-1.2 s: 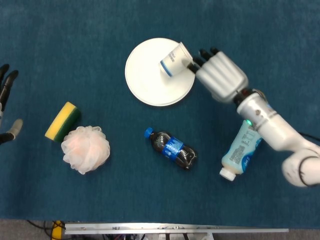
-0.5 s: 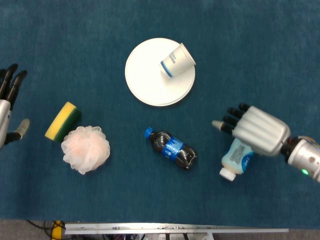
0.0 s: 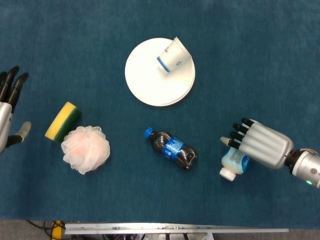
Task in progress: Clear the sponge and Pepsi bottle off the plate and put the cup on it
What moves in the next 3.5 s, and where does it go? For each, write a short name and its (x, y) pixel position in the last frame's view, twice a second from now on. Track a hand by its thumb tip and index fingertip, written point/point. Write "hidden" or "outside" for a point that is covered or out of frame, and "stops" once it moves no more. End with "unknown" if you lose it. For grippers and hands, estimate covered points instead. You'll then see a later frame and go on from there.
light blue bottle with white cap: (242, 149) (242, 149) (236, 153) (223, 161) stops
left robot hand: (28, 123)/(26, 74) (29, 124)/(27, 75) (28, 123)/(27, 75) (27, 123)/(25, 75) (27, 123)/(25, 74) (28, 120)/(27, 71) (30, 116)/(28, 67) (18, 118)/(11, 70)
right robot hand: (246, 151)/(222, 140) (243, 152)/(223, 137) (239, 157)/(220, 144) (229, 164)/(208, 151) (228, 164)/(206, 149) (232, 151)/(210, 134) (261, 131)/(242, 106) outside

